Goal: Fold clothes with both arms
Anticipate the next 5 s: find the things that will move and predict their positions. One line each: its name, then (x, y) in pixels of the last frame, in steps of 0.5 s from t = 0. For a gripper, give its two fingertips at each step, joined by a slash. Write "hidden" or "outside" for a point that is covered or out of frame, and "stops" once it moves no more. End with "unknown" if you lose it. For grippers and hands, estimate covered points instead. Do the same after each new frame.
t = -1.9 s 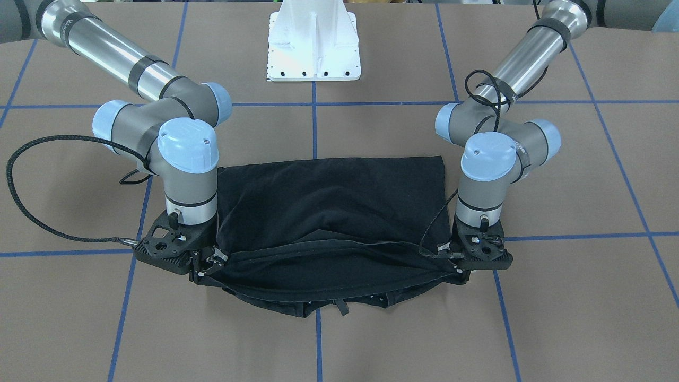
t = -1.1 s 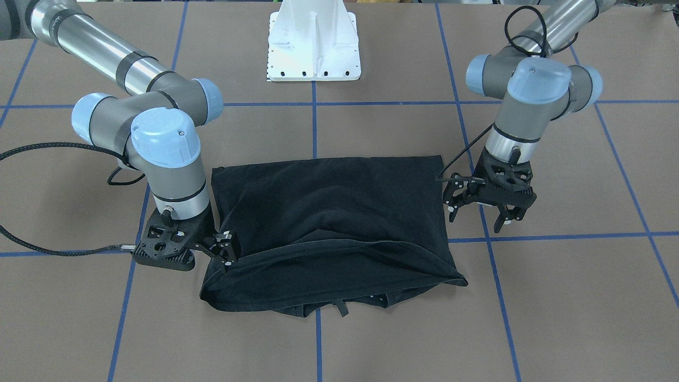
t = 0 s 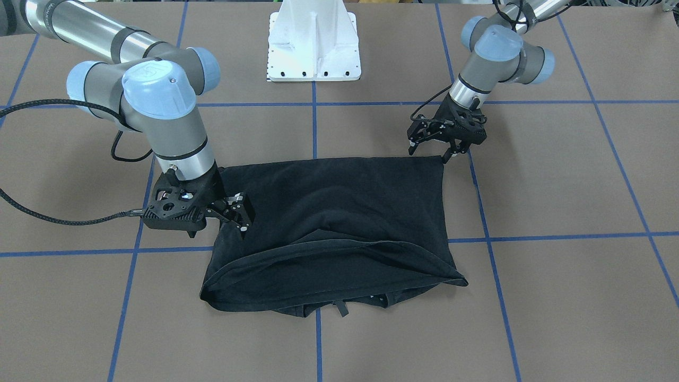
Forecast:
dark garment: (332, 236) (332, 236) (332, 236) (332, 236) (363, 239) (392, 244) (406, 253) (420, 262) (433, 271) stops
robot's left gripper: (442, 162)/(411, 154) (440, 161)/(413, 154) (435, 161)/(419, 158) (428, 161)/(428, 161) (452, 175)/(451, 174) (526, 226)/(525, 225) (566, 315)/(565, 315) (581, 331)/(559, 325) (589, 287)/(544, 270) (588, 268)/(544, 252) (589, 263)/(545, 248)
robot's right gripper: (241, 237)/(197, 235) (241, 236)/(196, 234) (240, 235)/(196, 233) (242, 233)/(197, 231) (246, 224)/(202, 223) (257, 210)/(214, 211) (264, 203)/(221, 204) (271, 199)/(229, 201) (300, 216)/(259, 215) (341, 254)/(301, 252) (357, 273)/(322, 270)

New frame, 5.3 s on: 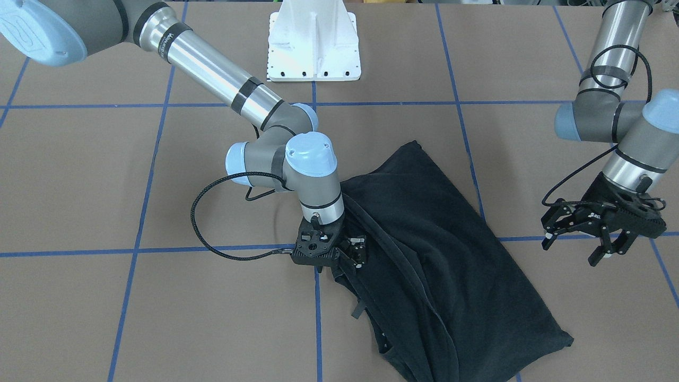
dark garment: (433, 271) (433, 271) (433, 271) (435, 271) (410, 263) (385, 256) (365, 249) (357, 244) (352, 241) stops
robot's right gripper: (355, 273)/(323, 270) (352, 273)/(327, 271) (354, 271)/(331, 270) (349, 270)/(341, 270) (354, 260)/(352, 260) (313, 236)/(311, 236) (282, 197)/(280, 197) (278, 188)/(276, 188) (300, 179)/(273, 180) (321, 152)/(284, 152) (319, 139)/(288, 143)

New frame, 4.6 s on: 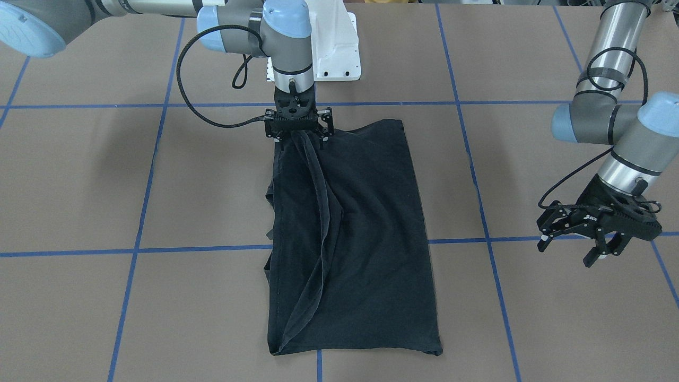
dark garment: (352, 241) (352, 241) (352, 241) (352, 241) (352, 241) (352, 241) (348, 237) (344, 234) stops
robot's left gripper: (583, 264)/(540, 250) (583, 264)/(540, 250) (583, 264)/(540, 250) (583, 264)/(541, 250) (584, 264)/(541, 250) (583, 264)/(541, 250) (583, 265)/(540, 250) (581, 264)/(539, 250) (546, 249)/(506, 236) (470, 193)/(438, 181) (422, 123)/(392, 117)
robot's right gripper: (320, 148)/(285, 149) (319, 138)/(289, 142) (310, 138)/(297, 141) (309, 137)/(300, 138) (304, 137)/(304, 137) (296, 136)/(296, 136) (265, 128)/(265, 128) (267, 125)/(260, 126) (283, 134)/(250, 137) (287, 137)/(249, 142) (275, 143)/(237, 148)

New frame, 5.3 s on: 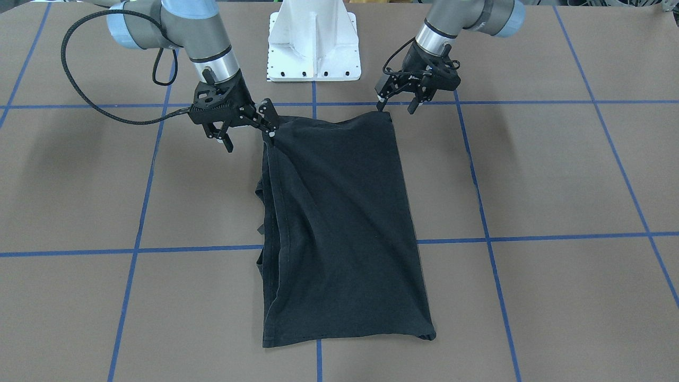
robot's left gripper: (409, 114)/(380, 111) (401, 118)/(374, 118) (396, 124)/(374, 124) (390, 126)/(375, 126) (386, 125)/(378, 125) (387, 125)/(378, 124) (385, 122)/(377, 122) (380, 120)/(379, 120) stops
robot's right gripper: (271, 146)/(234, 151) (271, 146)/(233, 151) (271, 144)/(233, 149) (271, 143)/(233, 149) (269, 143)/(232, 148) (270, 142)/(232, 148) (269, 142)/(231, 148) (270, 143)/(233, 146) (282, 146)/(249, 144) (293, 140)/(264, 136) (300, 138)/(271, 133)

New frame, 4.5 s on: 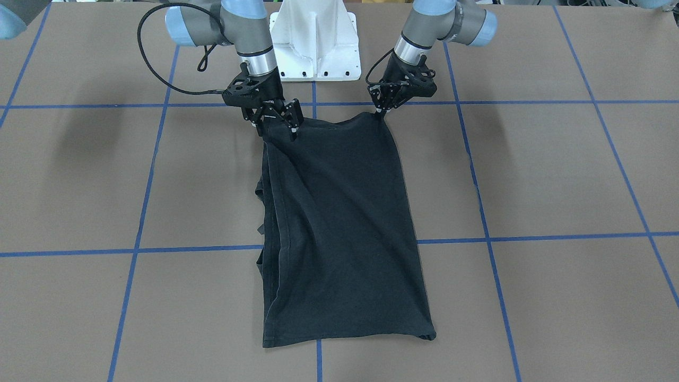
dark garment: (342, 231) (342, 231) (342, 231) (342, 231) (341, 229) (338, 215) (334, 202) (328, 194) (323, 185) (320, 192) (320, 207)
robot's left gripper: (378, 119)/(378, 119) (378, 119)/(378, 119) (378, 119)/(378, 119) (378, 119)/(377, 119) (377, 119)/(376, 119) (375, 108)/(374, 108) (375, 73)/(374, 73) (373, 64)/(372, 63) (377, 82)/(377, 82) (379, 132)/(378, 132) (387, 193)/(386, 193)
robot's right gripper: (293, 140)/(264, 136) (300, 138)/(271, 133) (305, 142)/(279, 137) (300, 143)/(287, 140) (296, 142)/(294, 141) (296, 137)/(295, 137) (288, 88)/(287, 88) (281, 72)/(280, 72) (281, 105)/(280, 105) (281, 142)/(279, 141) (278, 180)/(276, 179)

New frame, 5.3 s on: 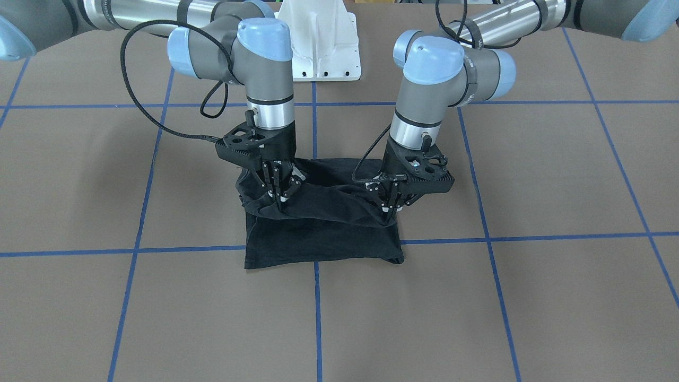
dark garment: (320, 212) (319, 218) (318, 224) (318, 224) (318, 224) (317, 225) (314, 232) (311, 239) stops
robot's left gripper: (389, 220)/(388, 220) (398, 244)/(397, 244) (405, 249)/(391, 250) (413, 240)/(373, 237) (422, 237)/(382, 231) (424, 236)/(383, 229) (427, 232)/(387, 226) (432, 219)/(392, 212) (480, 185)/(435, 178) (601, 171)/(551, 164) outside/(646, 146)
robot's right gripper: (281, 210)/(279, 209) (278, 245)/(277, 244) (288, 263)/(280, 260) (318, 259)/(283, 249) (341, 224)/(303, 217) (309, 239)/(305, 238) (276, 290)/(276, 290) (291, 302)/(291, 302) (271, 271)/(243, 268) (152, 219)/(99, 220) (19, 196)/outside

